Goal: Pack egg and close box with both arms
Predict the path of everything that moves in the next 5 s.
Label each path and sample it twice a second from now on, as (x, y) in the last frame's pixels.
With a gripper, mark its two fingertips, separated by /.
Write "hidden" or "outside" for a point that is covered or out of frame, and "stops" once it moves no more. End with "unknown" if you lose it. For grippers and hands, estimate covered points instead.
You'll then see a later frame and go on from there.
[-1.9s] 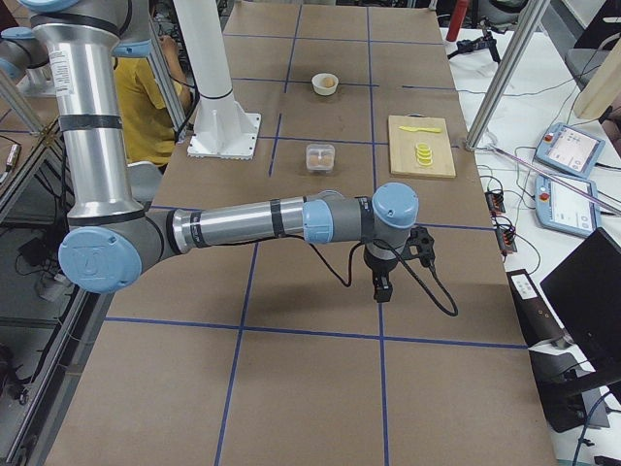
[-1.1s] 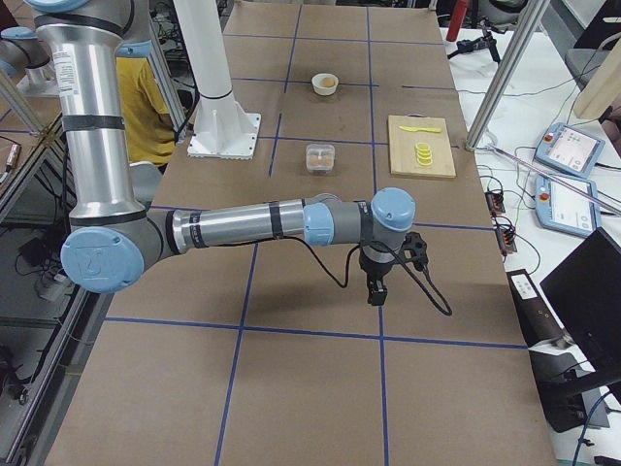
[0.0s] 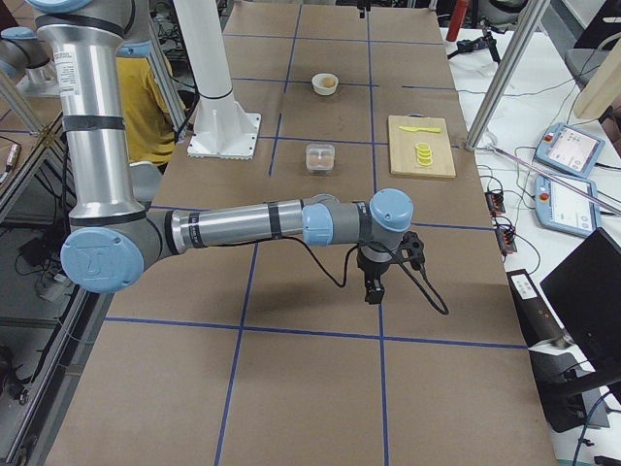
robot's left gripper: (361, 9)/(356, 16) (360, 31)/(353, 40) (349, 55)/(339, 65) (335, 64)/(326, 74) (325, 73)/(316, 82) (324, 76)/(316, 84) stops

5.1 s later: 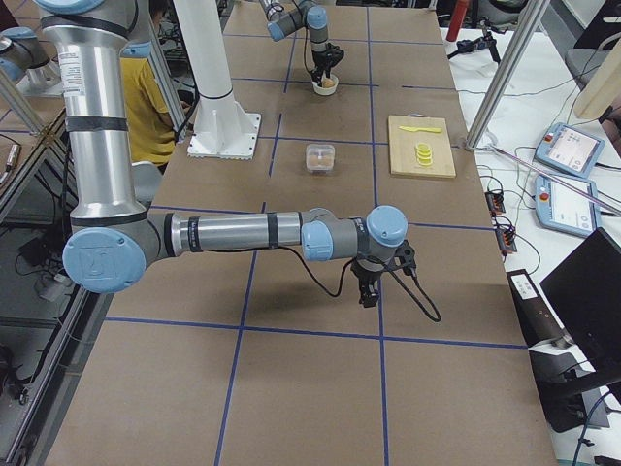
brown egg: (328, 83) (328, 83) (329, 83) (329, 83) (340, 71) (339, 83) (336, 100) (332, 117) (328, 128) (323, 136) (318, 145)
robot's left gripper: (325, 79)/(318, 87) (326, 79)/(319, 87) (326, 80)/(320, 88) (327, 79)/(322, 85) (336, 67)/(331, 73) (343, 74)/(338, 80) (342, 92)/(335, 98) (332, 117)/(324, 121) (328, 135)/(319, 139) (323, 141)/(314, 145) (320, 143)/(311, 147)

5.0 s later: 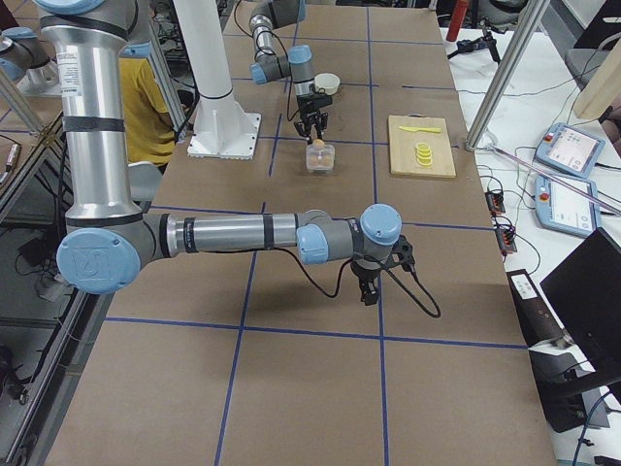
robot's left gripper: (320, 143)/(311, 147) (321, 143)/(312, 148) (324, 138)/(306, 147) (332, 126)/(315, 135) (357, 91)/(344, 102) (370, 60)/(360, 72) (372, 46)/(363, 57) (372, 46)/(363, 57) (372, 46)/(363, 56) (376, 30)/(368, 41) (373, 1)/(365, 12)
robot's right gripper: (355, 270)/(364, 300) (355, 270)/(364, 300) (355, 270)/(364, 300) (356, 266)/(366, 295) (357, 226)/(359, 253) (341, 198)/(340, 211) (327, 182)/(327, 182) (328, 159)/(328, 159) (328, 137)/(328, 137) (350, 155)/(349, 162) (371, 200)/(371, 222)

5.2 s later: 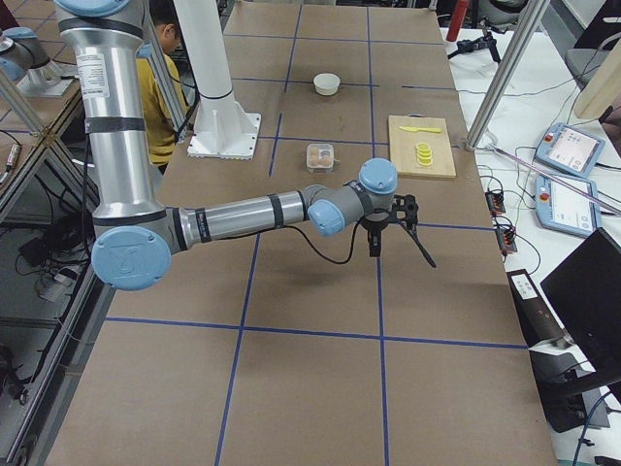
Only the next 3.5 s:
robot's left gripper: outside/(360, 1) outside outside outside outside/(340, 2) outside/(343, 1) outside outside
robot's right gripper: (372, 222)/(374, 249) (363, 257)/(366, 287) (363, 275)/(367, 305) (360, 276)/(365, 306) (359, 276)/(364, 306) (360, 272)/(365, 302) stops

